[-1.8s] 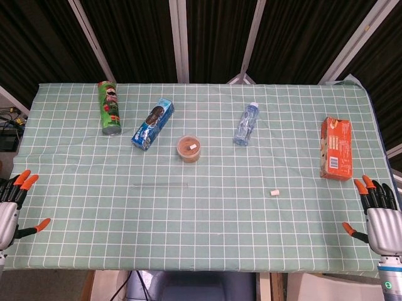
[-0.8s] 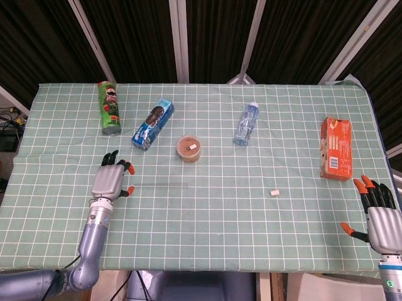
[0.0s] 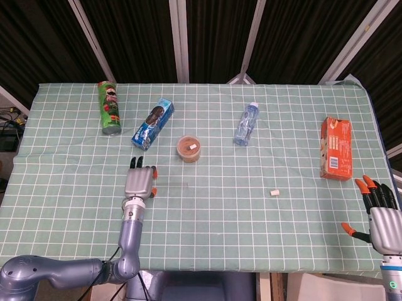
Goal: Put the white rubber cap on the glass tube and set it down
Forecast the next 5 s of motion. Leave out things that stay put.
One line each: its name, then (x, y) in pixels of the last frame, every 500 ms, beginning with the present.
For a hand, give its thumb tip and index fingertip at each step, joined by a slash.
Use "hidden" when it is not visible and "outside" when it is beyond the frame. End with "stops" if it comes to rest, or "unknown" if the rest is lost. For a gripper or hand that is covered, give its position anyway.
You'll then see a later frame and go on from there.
clear glass tube: (161, 184) (162, 185) (164, 183) (167, 173) (164, 160) (160, 155) (157, 155) (155, 154) (152, 154) stops
left robot hand: (155, 189)/(155, 177) (158, 189)/(158, 180) (161, 186)/(162, 179) (163, 179)/(164, 172) (158, 167)/(159, 160) (153, 162)/(155, 154) (151, 161)/(153, 153) (150, 160)/(151, 152) (147, 160)/(149, 152) stops
right robot hand: (342, 223)/(356, 180) (343, 223)/(357, 179) (343, 223)/(358, 180) (340, 221)/(355, 179) (320, 210)/(324, 179) (297, 200)/(294, 180) (285, 197)/(282, 183) (280, 196)/(278, 185) (280, 196)/(278, 187) stops

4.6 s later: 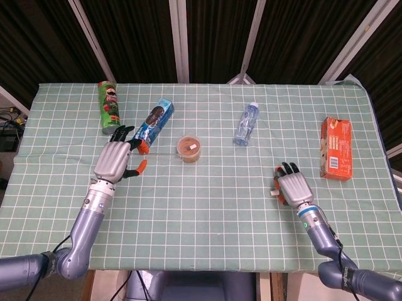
clear glass tube: (151, 154) (150, 154) (153, 154) (158, 153) (173, 149) (187, 147) (185, 140) (190, 142) (197, 145) (201, 145) (202, 145)
white rubber cap: (274, 193) (274, 193) (276, 184) (280, 170) (288, 140) (266, 131) (242, 132) (238, 133) stops
left robot hand: (146, 160)/(148, 152) (144, 159)/(146, 152) (148, 160)/(150, 152) (154, 159)/(156, 151) (171, 153)/(171, 146) (183, 152)/(183, 144) (181, 148)/(180, 140) (186, 149)/(186, 142) (192, 151)/(192, 143) (197, 151)/(197, 144) (198, 151)/(198, 144)
right robot hand: (279, 195)/(278, 187) (278, 195)/(275, 188) (279, 187)/(277, 179) (283, 174)/(281, 165) (290, 144)/(290, 135) (269, 135)/(265, 125) (246, 136)/(240, 126) (241, 136)/(234, 125) (237, 137)/(229, 124) (240, 138)/(232, 125) (239, 139)/(231, 126)

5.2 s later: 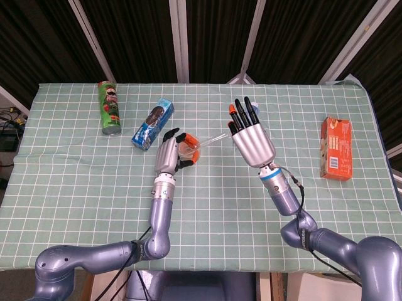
clear glass tube: (202, 145) (204, 145) (205, 145) (207, 146) (208, 146) (209, 146) (210, 146) (208, 151) (198, 162) (191, 178) (182, 187)
white rubber cap: (236, 135) (235, 135) (234, 135) (234, 135) (234, 136) (235, 137) (236, 138) (237, 146) (227, 159) (218, 177) (208, 188)
left robot hand: (198, 151)/(198, 144) (199, 152)/(199, 144) (200, 152)/(199, 145) (202, 152)/(202, 145) (203, 152)/(202, 145) (206, 152)/(204, 144) (206, 152)/(205, 145) (204, 156)/(204, 148) (191, 167)/(191, 159) (184, 182)/(184, 174) (176, 191)/(177, 183)
right robot hand: (238, 139)/(231, 127) (237, 139)/(230, 127) (237, 140)/(229, 128) (237, 140)/(229, 129) (237, 140)/(229, 129) (237, 141)/(227, 128) (241, 142)/(226, 118) (250, 143)/(236, 114) (266, 143)/(254, 111) (274, 144)/(262, 110) (278, 145)/(266, 109)

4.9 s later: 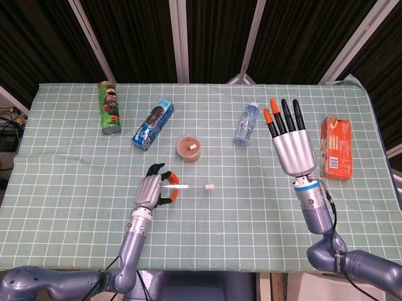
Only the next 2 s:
clear glass tube: (182, 186) (179, 190) (175, 191) stops
white rubber cap: (209, 187) (205, 191) (202, 190) stops
left robot hand: (177, 190)/(178, 182) (174, 193)/(174, 186) (170, 194)/(170, 185) (161, 191)/(159, 169) (136, 178)/(128, 137)
right robot hand: (278, 144)/(266, 109) (279, 146)/(267, 111) (279, 147)/(267, 112) (285, 155)/(276, 117) (303, 164)/(307, 126)

